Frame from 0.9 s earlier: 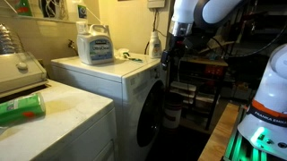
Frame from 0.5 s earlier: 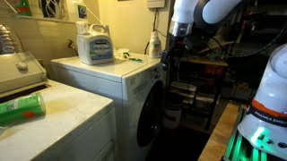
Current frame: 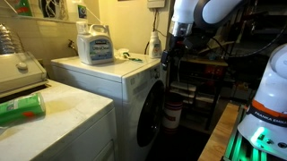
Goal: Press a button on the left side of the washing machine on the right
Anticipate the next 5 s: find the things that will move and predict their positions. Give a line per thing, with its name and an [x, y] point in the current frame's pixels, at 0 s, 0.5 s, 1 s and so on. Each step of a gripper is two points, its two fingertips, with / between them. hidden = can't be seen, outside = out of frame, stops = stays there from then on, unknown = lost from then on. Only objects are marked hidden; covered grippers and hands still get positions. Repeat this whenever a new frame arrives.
gripper: [176, 65]/[165, 70] [176, 65]/[165, 70] [178, 65]/[169, 68] [184, 70]/[177, 72] [180, 80]/[177, 81] [171, 84]/[171, 84] [162, 79]/[162, 79] [162, 79]/[161, 79] [163, 80]/[163, 80] [160, 81]/[160, 81] [156, 82]/[156, 82]

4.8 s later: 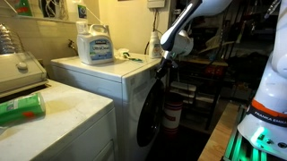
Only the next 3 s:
gripper: [158, 82]/[158, 82] [154, 82]/[154, 82] [153, 83]/[153, 83] [154, 83]/[154, 83] [164, 86]/[164, 86] [163, 70]/[159, 70] [172, 52]/[166, 52]

